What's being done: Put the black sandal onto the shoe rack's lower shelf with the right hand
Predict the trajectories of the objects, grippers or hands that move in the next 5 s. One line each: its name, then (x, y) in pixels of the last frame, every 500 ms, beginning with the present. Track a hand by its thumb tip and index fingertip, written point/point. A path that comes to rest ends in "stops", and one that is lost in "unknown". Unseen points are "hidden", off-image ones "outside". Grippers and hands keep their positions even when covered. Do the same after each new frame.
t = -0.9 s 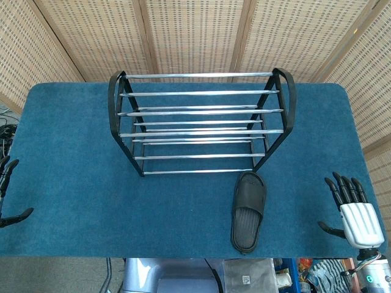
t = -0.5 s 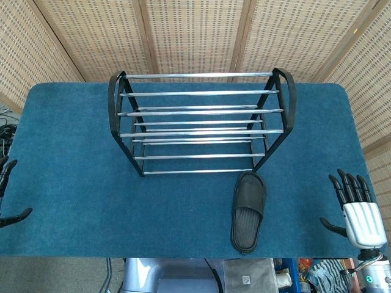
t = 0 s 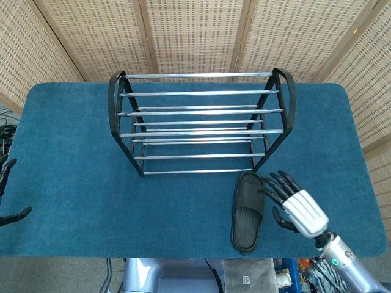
black sandal: (248, 211) (248, 211) (248, 211) (257, 216) (278, 224) (284, 225) (285, 225) (285, 225) (285, 225) (285, 222) (285, 221)
right robot hand: (274, 208)/(258, 190) (229, 212)/(210, 200) (234, 207)/(221, 195) (249, 208)/(243, 195) (276, 212)/(270, 200) (282, 213)/(267, 190) (273, 234)/(253, 213) (268, 243)/(247, 226) (268, 241)/(248, 225) (264, 237)/(247, 220) (262, 234)/(245, 219)

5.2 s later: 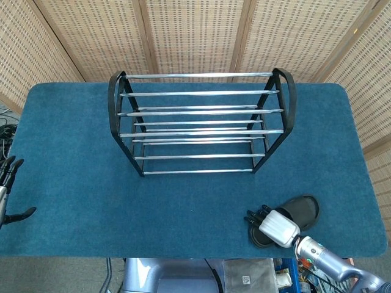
black sandal: (285, 221) (278, 222) (257, 220) (227, 218) (219, 191) (214, 178) (216, 159) (218, 151) (222, 147) (213, 147) (213, 147)
left robot hand: (36, 208)/(23, 159) (36, 208)/(24, 160) (36, 207)/(24, 159) (35, 204)/(23, 157) (35, 203)/(24, 156) (35, 201)/(23, 154) (36, 200)/(24, 154) (38, 201)/(27, 154) (38, 200)/(28, 154) (39, 201)/(29, 155) (41, 203)/(31, 157)
right robot hand: (261, 234)/(245, 219) (255, 236)/(243, 226) (235, 242)/(223, 236) (206, 248)/(197, 247) (200, 223)/(192, 223) (198, 209)/(189, 208) (199, 190)/(190, 190) (200, 183)/(190, 179) (205, 177)/(190, 171) (200, 180)/(186, 180) (203, 203)/(191, 202)

